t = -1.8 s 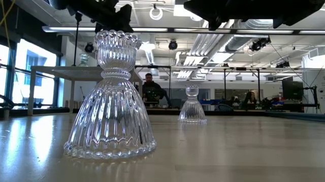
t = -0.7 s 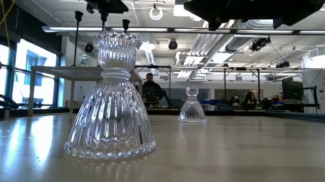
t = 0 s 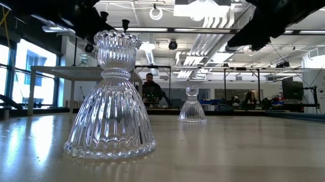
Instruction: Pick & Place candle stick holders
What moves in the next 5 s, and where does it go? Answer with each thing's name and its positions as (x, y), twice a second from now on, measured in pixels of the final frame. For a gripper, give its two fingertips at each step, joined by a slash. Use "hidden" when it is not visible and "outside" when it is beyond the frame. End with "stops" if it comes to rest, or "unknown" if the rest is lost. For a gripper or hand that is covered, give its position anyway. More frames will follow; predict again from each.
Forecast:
ribbed glass candlestick holder: (111, 96) (111, 96) (122, 96) (132, 96) (140, 96) (142, 96) (131, 51) (107, 15) (78, 31) (65, 42) (61, 49)
robot's left gripper: (124, 38)/(124, 37) (105, 60)/(94, 55) (119, 71)/(87, 52) (135, 69)/(99, 37) (168, 73)/(152, 46) (170, 66)/(163, 51) (164, 47)/(158, 35) (119, 3)/outside (85, 21)/(90, 18) (66, 39)/(73, 37) (61, 38)/(69, 37)
robot's right gripper: (226, 46)/(226, 46) (221, 49)/(221, 49) (219, 41)/(219, 41) (220, 36)/(220, 36) (219, 31)/(219, 31) (218, 30)/(218, 30) (218, 30)/(218, 30) (218, 29)/(218, 30) (218, 29)/(218, 29) (218, 29)/(218, 29) (216, 24)/(216, 24)

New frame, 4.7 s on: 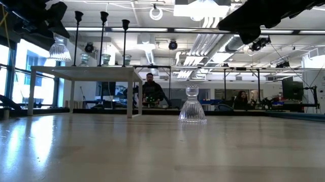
ribbed glass candlestick holder: (59, 47) (63, 50) (66, 54) stops
robot's left gripper: (63, 37)/(70, 36) (62, 39)/(70, 38) (69, 44)/(76, 43) (70, 49)/(77, 48) (69, 51)/(77, 50) (68, 52)/(79, 51) (68, 41)/(79, 40) (82, 37)/(84, 36) (98, 7)/(98, 7) outside outside
robot's right gripper: (217, 28)/(217, 28) (216, 24)/(216, 24) (217, 22)/(217, 22) (217, 22)/(217, 22) (217, 22)/(217, 22) (217, 22)/(217, 22) (217, 22)/(217, 22) (217, 22)/(217, 22) (217, 23)/(217, 23) (259, 46)/(259, 46) outside

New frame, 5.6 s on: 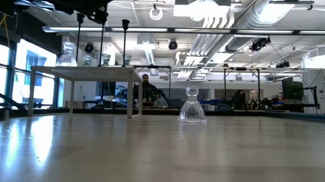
ribbed glass candlestick holder: hidden hidden hidden hidden hidden (131, 81) (123, 100) (129, 103) stops
robot's left gripper: outside outside outside (117, 3)/(117, 3) (107, 27)/(107, 27) (96, 32)/(96, 32) (94, 34)/(94, 34) (94, 34)/(94, 34) (90, 37)/(90, 37) (90, 82)/(88, 80) (118, 92)/(122, 88)
robot's right gripper: outside outside outside outside (205, 68)/(203, 75) (124, 74)/(127, 75) (118, 97)/(121, 95) (113, 66)/(119, 66) (160, 25)/(160, 26) (210, 12)/(210, 13) (213, 7)/(213, 7)

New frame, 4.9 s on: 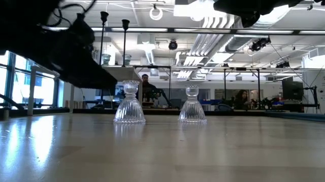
ribbed glass candlestick holder: (129, 103) (129, 103) (132, 103) (130, 87) (129, 72) (104, 39) (96, 46) (94, 54) stops
robot's left gripper: (115, 87)/(116, 84) (128, 89)/(132, 83) (137, 92)/(142, 90) (142, 90)/(145, 89) (137, 63)/(139, 59) (108, 23)/(110, 18) (102, 38)/(107, 36) (97, 49)/(103, 48) (97, 51)/(103, 50) (96, 53)/(104, 51) (97, 48)/(105, 46)

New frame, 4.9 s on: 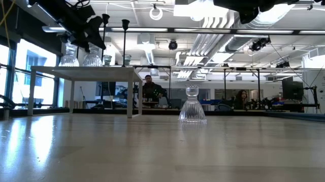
ribbed glass candlestick holder: (192, 105) (192, 105) (192, 105) (192, 105) (192, 105) (191, 104) (187, 102) (145, 50) (128, 49) (127, 52) (126, 55)
robot's left gripper: (96, 50)/(105, 49) (98, 40)/(107, 38) (104, 21)/(105, 21) (90, 2)/(90, 2) (83, 12)/(83, 12) (82, 15)/(82, 15) (82, 19)/(82, 19) (79, 31)/(79, 31) (79, 30)/(79, 30) stops
robot's right gripper: (213, 2)/(213, 2) (213, 2)/(213, 2) (214, 12)/(214, 12) (217, 62)/(218, 66) (195, 84)/(202, 89) (177, 91)/(184, 95) (175, 87)/(178, 89) (140, 35)/(144, 39) (124, 34)/(128, 38) (121, 45)/(125, 48) (122, 47)/(127, 50)

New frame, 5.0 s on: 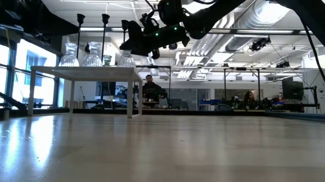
robot's left gripper: (79, 28)/(79, 28) (79, 28)/(79, 28) (79, 29)/(79, 28) (79, 28)/(79, 28) (79, 27)/(79, 27) (79, 27)/(79, 27) (79, 27)/(79, 27) (79, 27)/(79, 27) (79, 27)/(79, 27) (78, 27)/(78, 27) (94, 37)/(94, 37)
robot's right gripper: (122, 47)/(127, 50) (121, 46)/(128, 50) (120, 28)/(130, 34) (145, 48)/(147, 48) (144, 60)/(144, 60) (139, 61)/(139, 61) (137, 61)/(137, 61) (134, 59)/(134, 59) (133, 59)/(133, 59) (139, 50)/(139, 50) (194, 38)/(194, 38)

